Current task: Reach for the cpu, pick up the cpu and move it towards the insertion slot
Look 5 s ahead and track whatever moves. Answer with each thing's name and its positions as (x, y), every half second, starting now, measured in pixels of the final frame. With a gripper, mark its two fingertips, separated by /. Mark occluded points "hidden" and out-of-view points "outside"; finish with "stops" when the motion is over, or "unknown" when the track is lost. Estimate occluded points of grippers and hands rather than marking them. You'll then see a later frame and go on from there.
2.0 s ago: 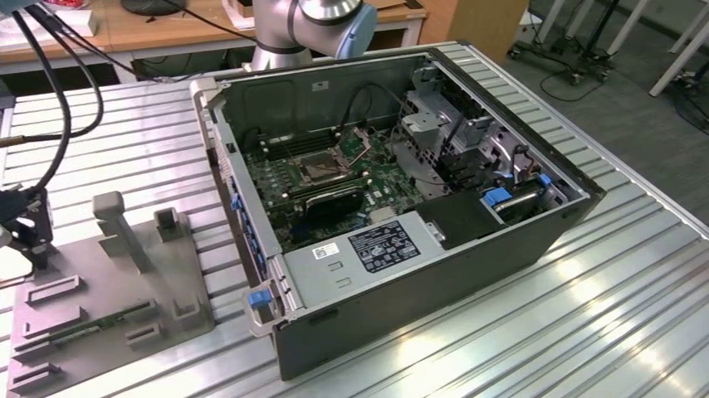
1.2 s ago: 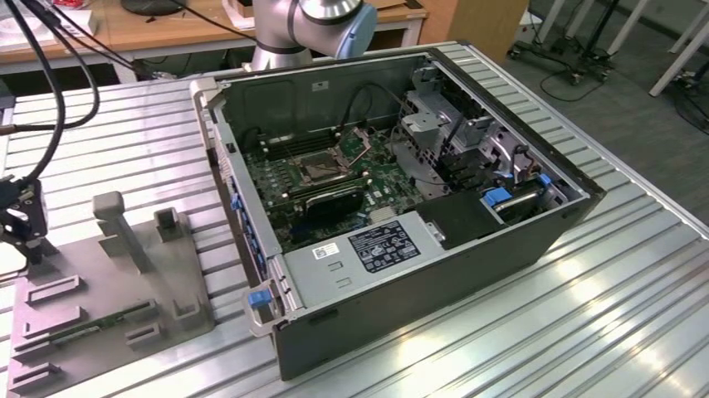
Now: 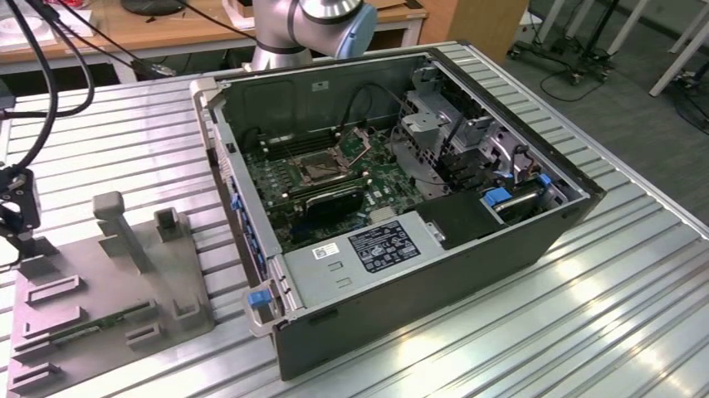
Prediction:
gripper: (31, 250)/outside (30, 249)/outside (30, 249)/outside (29, 248)/outside (25, 244)/outside (21, 240)/outside (16, 235)/outside (10, 230)/outside (5, 225)/outside (1, 220)/outside outside

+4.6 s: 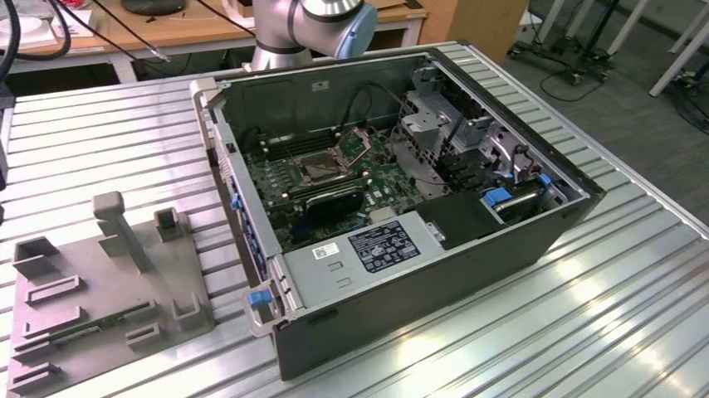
gripper: outside outside (2, 217)/outside (8, 216)/outside (15, 214)/outside (15, 214)/outside (11, 210)/outside (11, 209)/outside (17, 208)/outside (22, 207)/outside (26, 206)/outside

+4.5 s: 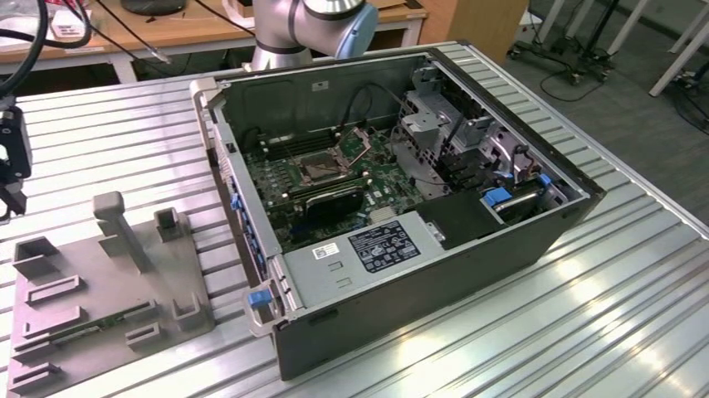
square silver CPU: (0, 209) (0, 206) (0, 204) (0, 201) (0, 200) (0, 198) (4, 193) (18, 190) (34, 186) (54, 183) (68, 179)
gripper: (22, 207)/outside (26, 206)/outside (25, 204)/outside (20, 198)/outside (21, 197)/outside (29, 196)/outside (44, 192)/outside (59, 189)/(2, 202) (76, 186)/(21, 198) (94, 182)/(40, 194) (112, 179)/(60, 190)

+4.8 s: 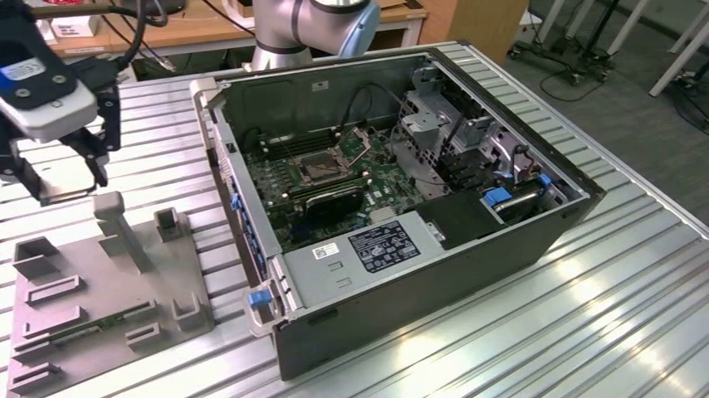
square silver CPU: (65, 180) (71, 178) (77, 175) (83, 172) (89, 170) (92, 168) (95, 168) (98, 167) (101, 166) (105, 165) (109, 165)
gripper: (104, 180)/(52, 192) (116, 178)/(64, 189) (115, 175)/(62, 186) (113, 172)/(60, 183) (122, 170)/(70, 180) (127, 169)/(75, 179) (128, 168)/(77, 179) (132, 168)/(81, 178) (135, 167)/(84, 177) (139, 166)/(88, 177) (141, 166)/(91, 176)

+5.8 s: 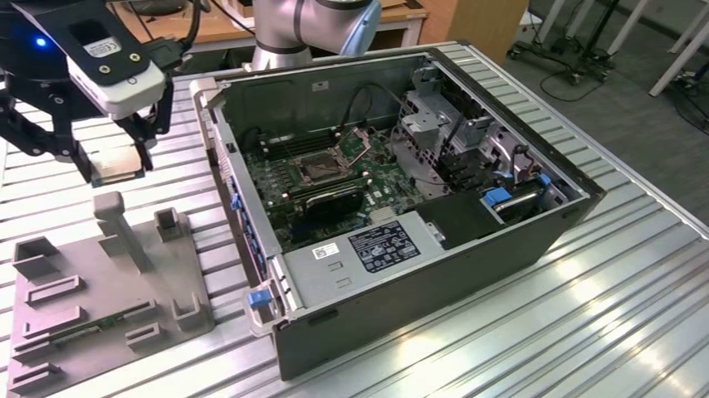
square silver CPU: (115, 164) (118, 164) (120, 163) (124, 163) (127, 161) (128, 161) (130, 161) (133, 161) (136, 160) stops
gripper: (147, 165)/(98, 175) (149, 164)/(99, 174) (151, 164)/(102, 174) (155, 163)/(106, 173) (157, 162)/(108, 172) (158, 162)/(110, 172) (160, 162)/(112, 172) (162, 161)/(114, 171) (164, 161)/(116, 171) (167, 160)/(119, 170) (169, 160)/(122, 169)

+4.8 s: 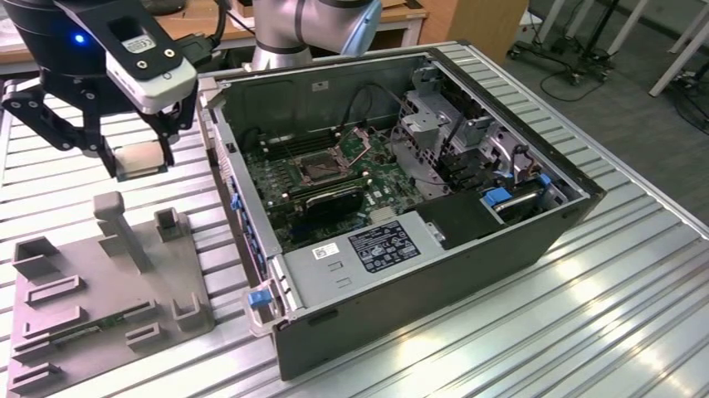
square silver CPU: (140, 159) (142, 159) (144, 158) (145, 158) (147, 157) (148, 157) (150, 156) (151, 156) (154, 156) stops
gripper: (168, 160)/(121, 170) (171, 159)/(123, 169) (172, 159)/(125, 169) (174, 159)/(127, 168) (175, 158)/(129, 168) (177, 158)/(130, 168) (178, 158)/(132, 167) (180, 158)/(133, 167) stops

